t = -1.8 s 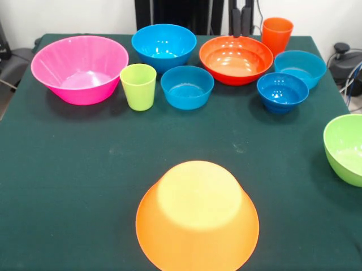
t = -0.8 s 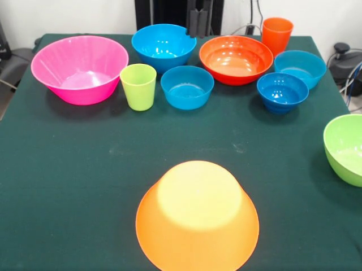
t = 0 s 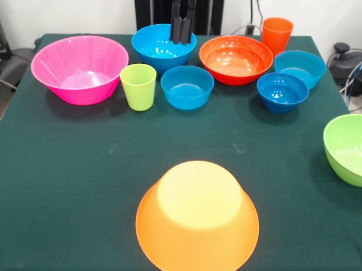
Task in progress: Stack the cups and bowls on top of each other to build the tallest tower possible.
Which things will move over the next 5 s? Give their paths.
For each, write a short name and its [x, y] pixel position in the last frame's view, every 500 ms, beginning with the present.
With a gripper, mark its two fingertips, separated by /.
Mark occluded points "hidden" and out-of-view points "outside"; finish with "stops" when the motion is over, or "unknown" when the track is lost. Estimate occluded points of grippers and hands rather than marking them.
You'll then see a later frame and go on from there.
gripper: [181, 45]/[181, 45] [176, 62]/[152, 58] [163, 59]/[136, 54] [149, 49]/[121, 42] [130, 58]/[103, 48] [118, 77]/[95, 66] [108, 82]/[88, 70] [111, 83]/[91, 71] [112, 87]/[93, 75] [108, 93]/[89, 81] [110, 101]/[92, 89]

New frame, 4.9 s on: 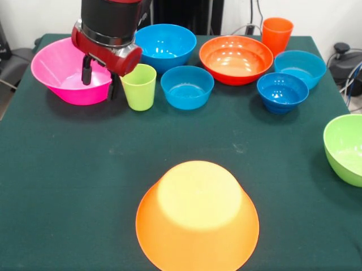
pink bowl: [80, 70] [80, 70] [80, 70] [80, 70] [80, 70] [80, 70] [80, 70] [81, 71] [87, 72] [90, 72] [90, 72]
gripper: [109, 99]/[91, 87] [102, 102]/[102, 101] [99, 102]/[99, 102] [105, 104]/[87, 92] [105, 103]/[87, 91] [101, 102]/[85, 89] [103, 101]/[89, 87] [93, 106]/[80, 92] [70, 109]/[58, 94] [66, 110]/[54, 95] [65, 111]/[54, 95]

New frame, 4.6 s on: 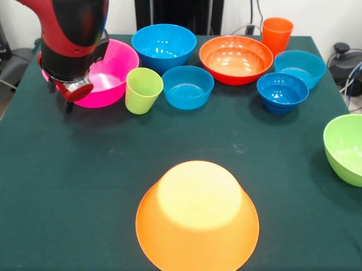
gripper: [66, 110]/[55, 95] [65, 111]/[54, 95] [70, 109]/[57, 93] [73, 101]/[58, 85] [71, 93]/[57, 75] [83, 89]/[72, 71] [91, 89]/[86, 71] [92, 89]/[86, 71] [93, 93]/[88, 75] [92, 98]/[87, 81] [85, 103]/[80, 86]

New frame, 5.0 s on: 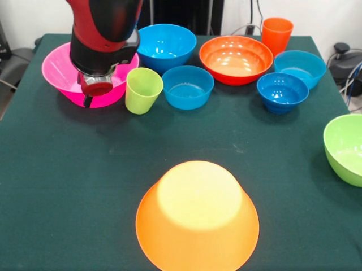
pink bowl: [90, 72] [78, 71] [77, 77] [91, 72] [97, 69] [109, 69] [123, 70] [116, 76] [108, 85] [115, 94] [135, 96]
green cup: [143, 90] [135, 90] [136, 90] [145, 91] [159, 109] [156, 119] [146, 126] [129, 135] [119, 139] [126, 137] hidden
gripper: [84, 104]/[80, 87] [77, 97]/[77, 97] [79, 93]/[79, 93] [90, 72]/[90, 72] [101, 61]/[101, 61] [121, 59]/[121, 59] [136, 62]/[136, 62] [142, 66]/[142, 66] [146, 77]/[146, 77] [163, 84]/[163, 84] [186, 86]/[186, 86]

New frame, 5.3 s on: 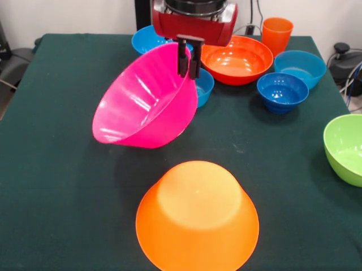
pink bowl: [147, 97] [137, 80] [140, 85] [172, 109] [192, 133] [173, 142] [158, 150] [157, 154] [159, 155] [169, 157] [179, 161]
green cup: hidden [167, 111] [167, 111] hidden [155, 121] [142, 130] [130, 136] [117, 141] [117, 141] [120, 140] [125, 139]
gripper: [192, 76]/[192, 76] [186, 51]/[186, 51] [183, 55]/[183, 55] [240, 80]/[240, 80] [264, 119]/[264, 119] [239, 131]/[239, 131] [224, 134]/[224, 134] [227, 146]/[227, 146] [230, 151]/[230, 151] [241, 162]/[241, 162] [253, 164]/[253, 164]

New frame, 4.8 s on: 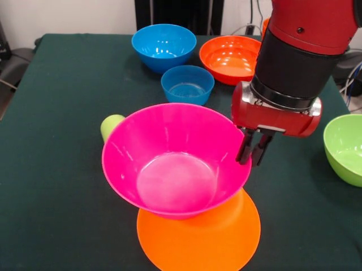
pink bowl: [177, 160] [182, 161] [186, 163] [188, 164] [191, 165] [193, 167] [195, 169] [196, 171] [200, 177] [204, 187] [206, 191]
green cup: [123, 139] [127, 138] [131, 137] stops
gripper: [250, 165]/[250, 165] [256, 166]/[256, 166] [260, 170]/[260, 170] [263, 171]/[263, 171] [265, 174]/[265, 174] [269, 178]/[269, 178] [270, 181]/[270, 181] [272, 183]/[272, 183] [277, 188]/[277, 188] [285, 198]/[285, 198] [302, 208]/[271, 201]

